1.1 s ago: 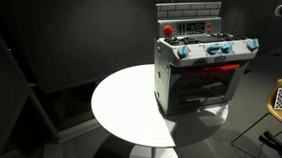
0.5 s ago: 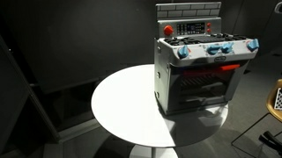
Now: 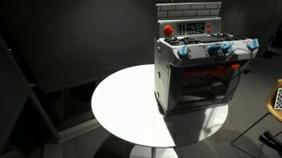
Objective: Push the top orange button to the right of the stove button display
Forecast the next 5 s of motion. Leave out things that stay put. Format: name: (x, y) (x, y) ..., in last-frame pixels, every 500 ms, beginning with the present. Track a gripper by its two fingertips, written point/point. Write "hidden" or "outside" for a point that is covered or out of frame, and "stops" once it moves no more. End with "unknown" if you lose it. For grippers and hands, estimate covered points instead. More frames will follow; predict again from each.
black robot gripper: (263, 56)/(267, 58) (255, 40)/(259, 41) (247, 23)/(250, 24) (241, 19)/(244, 20) (237, 17)/(240, 18) (234, 16)/(237, 18) (228, 17)/(231, 18) (223, 21)/(225, 22) (217, 25)/(219, 25) (213, 25)/(215, 25) (210, 24)/(211, 25)

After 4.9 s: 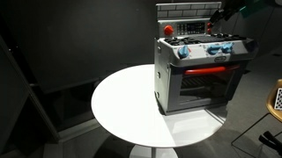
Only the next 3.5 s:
black robot gripper: (210, 25)/(211, 25) (208, 24)/(210, 25) (208, 24)/(210, 25) (208, 24)/(210, 25) (212, 25)/(214, 26) (217, 27)/(219, 28) (233, 29)/(235, 30) (252, 23)/(255, 24)

